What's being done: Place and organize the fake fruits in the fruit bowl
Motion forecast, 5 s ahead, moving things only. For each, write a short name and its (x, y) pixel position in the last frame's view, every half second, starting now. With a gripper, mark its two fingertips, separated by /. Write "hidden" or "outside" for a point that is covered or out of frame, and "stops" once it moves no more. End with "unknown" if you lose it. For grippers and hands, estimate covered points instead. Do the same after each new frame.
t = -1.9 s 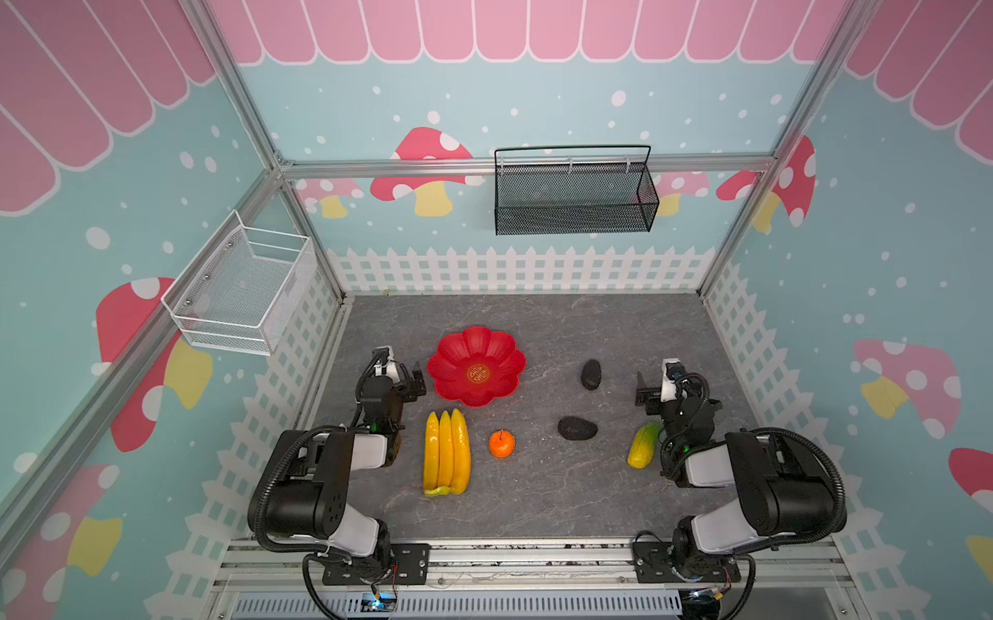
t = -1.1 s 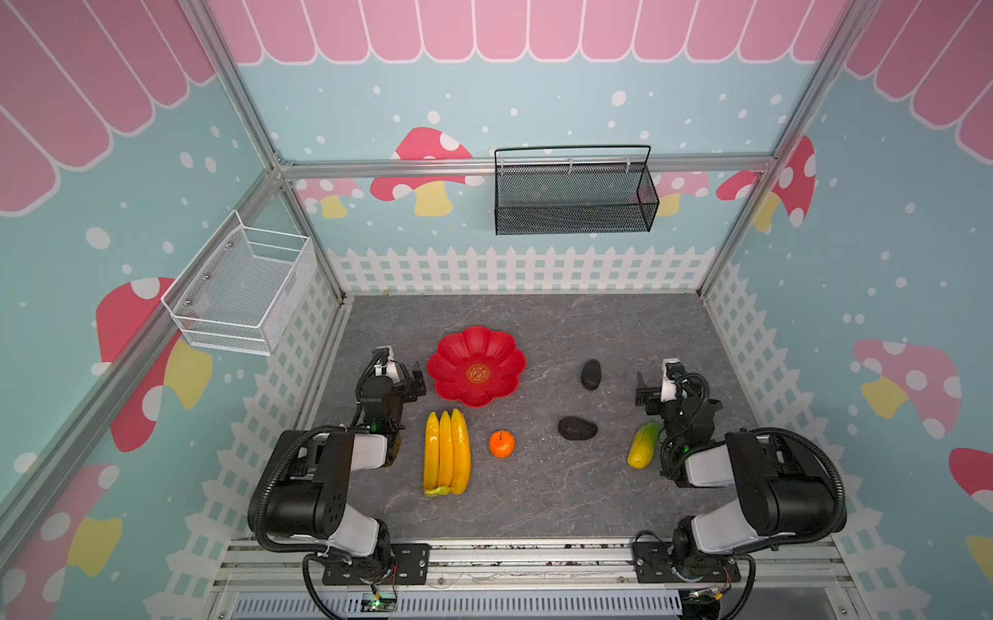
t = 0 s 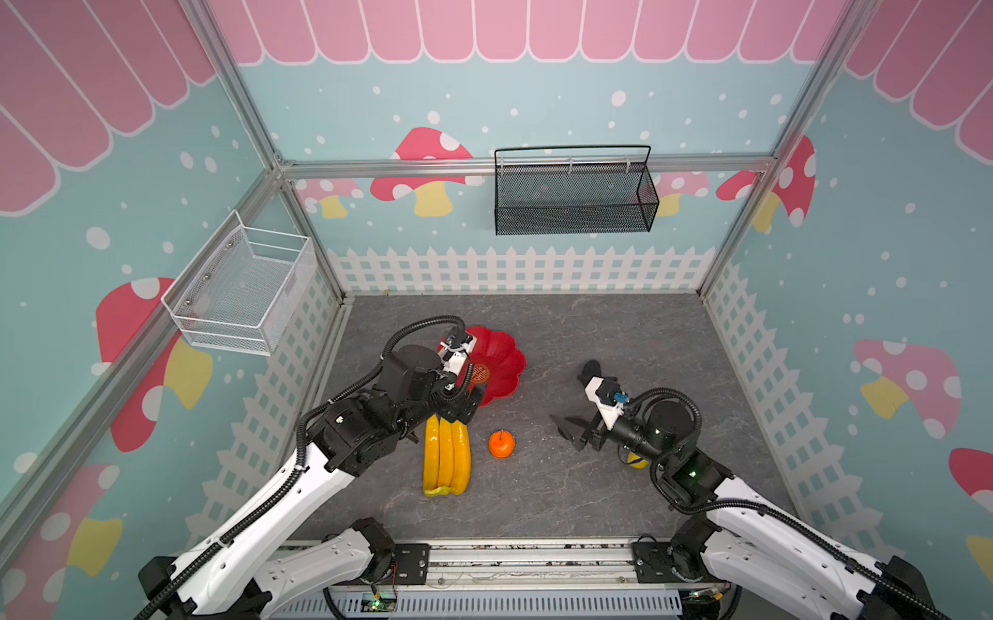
bunch of yellow bananas: (447, 453) (447, 453) (447, 453) (454, 431) (464, 405) (473, 378) (476, 370) stops
robot's left gripper: (445, 361)/(482, 388) (428, 454)/(430, 493) (437, 467)/(437, 504) (443, 486)/(442, 495) (439, 473)/(439, 475) (468, 404)/(468, 406) (478, 385)/(478, 387) (477, 379)/(478, 386) (475, 346)/(484, 387) (477, 402)/(484, 450) (477, 395)/(489, 441)
robot's right gripper: (551, 418)/(575, 384) (543, 482)/(550, 438) (540, 487)/(547, 442) (540, 482)/(549, 438) (544, 461)/(561, 421) (553, 440)/(580, 410) (556, 437)/(583, 408) (558, 433)/(586, 407) (561, 426)/(593, 407) (556, 431)/(585, 415) (559, 440)/(582, 429)

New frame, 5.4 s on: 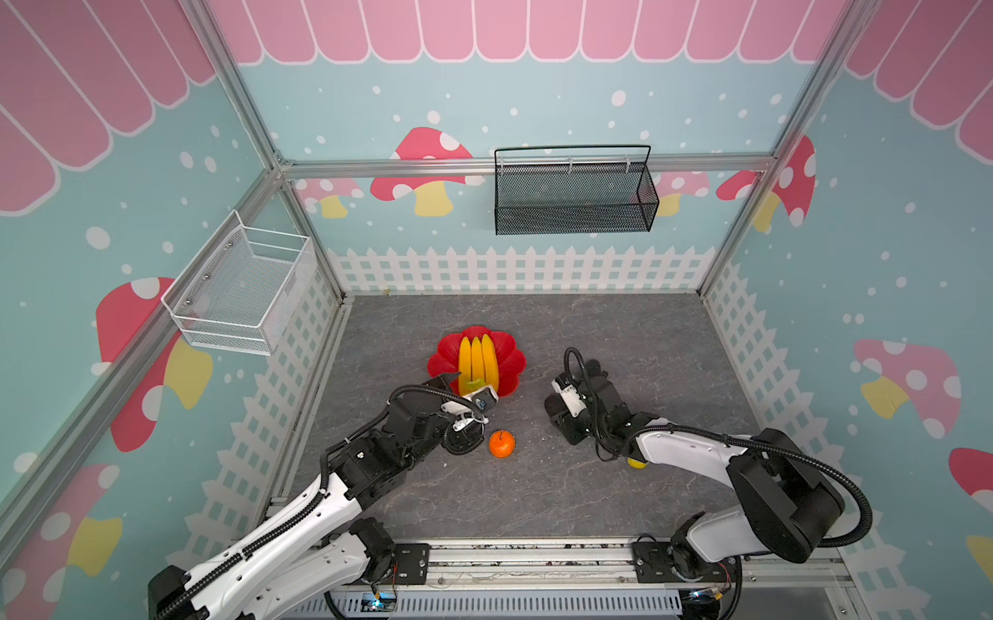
dark avocado: (559, 411) (535, 394) (512, 377) (497, 367) stops
dark avocado: (591, 374) hidden hidden hidden (591, 374) (583, 371) (545, 357) (507, 343) (492, 343) stops
robot's left gripper: (459, 374)/(481, 414) (424, 352)/(461, 381) (424, 351)/(462, 379) (431, 351)/(468, 380) (450, 359)/(482, 390) (447, 358)/(480, 390) (432, 356)/(468, 384) (427, 355)/(464, 382) (426, 354)/(463, 381) (426, 354)/(463, 381) (491, 393)/(513, 435)
robot's right gripper: (552, 418)/(564, 412) (493, 360)/(504, 355) (494, 365)/(512, 360) (508, 361)/(534, 354) (582, 365)/(611, 366) (581, 373)/(596, 374) (493, 332)/(506, 327) (485, 342)/(497, 336) (485, 343)/(499, 335) (489, 347)/(511, 336) (617, 397)/(649, 409)

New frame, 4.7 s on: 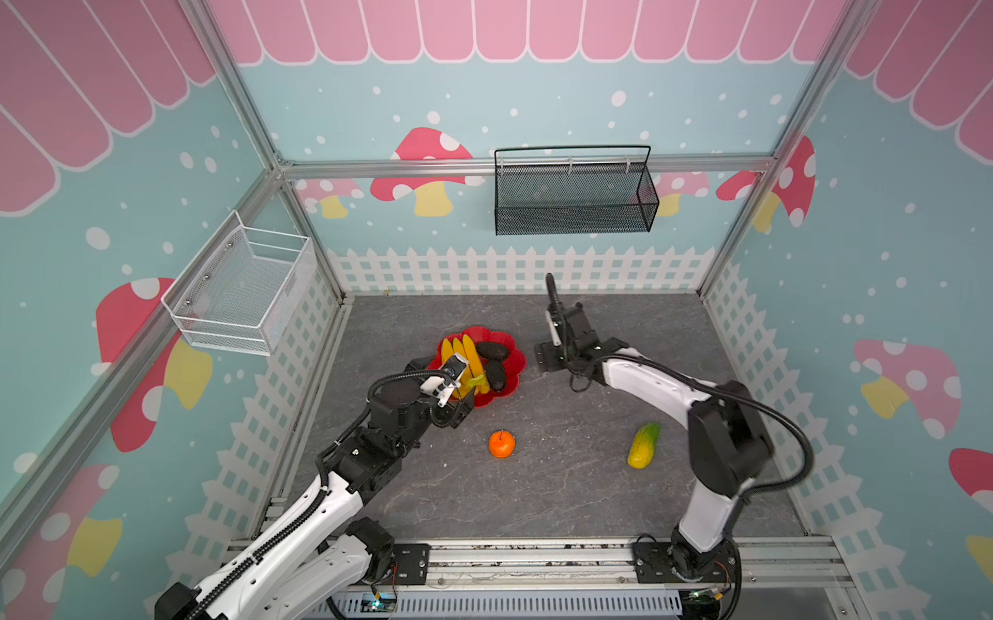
green and yellow mango: (644, 443) (644, 443) (641, 442) (580, 371) (513, 356) (504, 357) (509, 357) stops
small orange: (501, 443) (501, 443) (501, 443) (501, 443) (501, 443) (501, 443) (501, 443) (501, 443) (501, 443) (502, 441) (496, 410)
robot's left gripper: (439, 358)/(474, 388) (496, 399)/(516, 443) (494, 398)/(515, 441) (449, 364)/(483, 396) (426, 355)/(465, 380) (424, 355)/(463, 379) (423, 354)/(463, 379) (423, 354)/(463, 379) (423, 354)/(462, 378) (422, 354)/(461, 378) (429, 361)/(466, 385)
robot's right gripper: (542, 352)/(572, 349) (636, 423)/(666, 441) (634, 446)/(651, 459) (581, 384)/(596, 388) (500, 364)/(514, 362) (500, 366)/(514, 364) (502, 366)/(521, 365) (508, 368)/(533, 365) (504, 429)/(529, 417) (492, 445)/(514, 432) (487, 421)/(505, 410)

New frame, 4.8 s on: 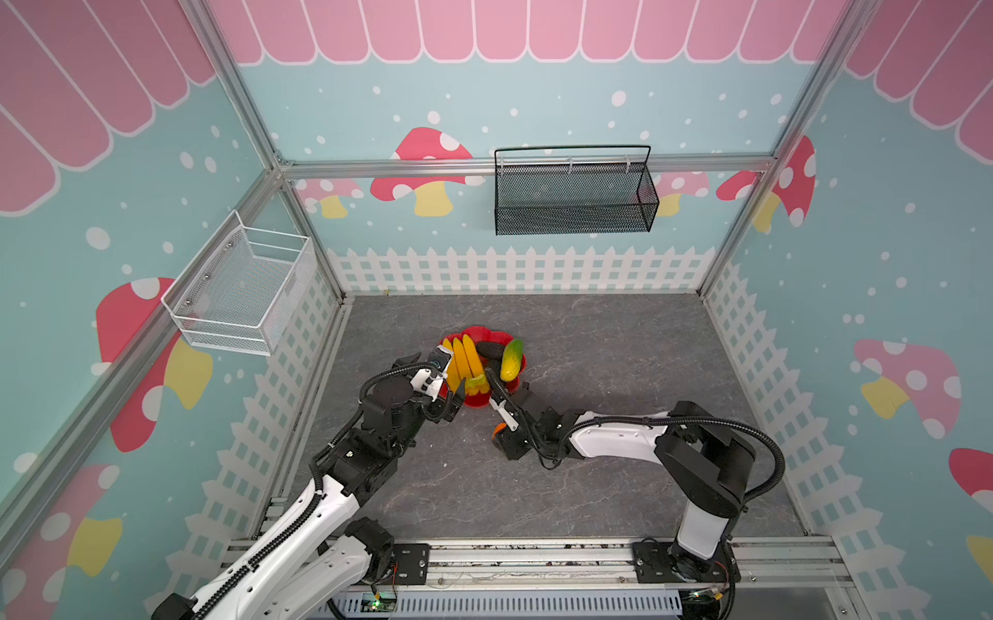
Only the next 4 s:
small orange: (504, 437) (485, 368) (474, 338) (476, 356) stops
robot's left gripper: (423, 355)/(462, 379) (437, 365)/(472, 391) (433, 362)/(470, 387) (431, 361)/(468, 385) (428, 360)/(465, 384) (386, 385)/(429, 386) (363, 386)/(402, 377) (373, 364)/(411, 358) (374, 367)/(412, 361)
robot's right gripper: (496, 442)/(513, 431) (488, 345)/(506, 337) (463, 351)/(478, 343) (467, 359)/(484, 350) (466, 345)/(490, 332) (628, 342)/(664, 352) (651, 378)/(691, 386) (646, 369)/(685, 373) (647, 370)/(686, 374)

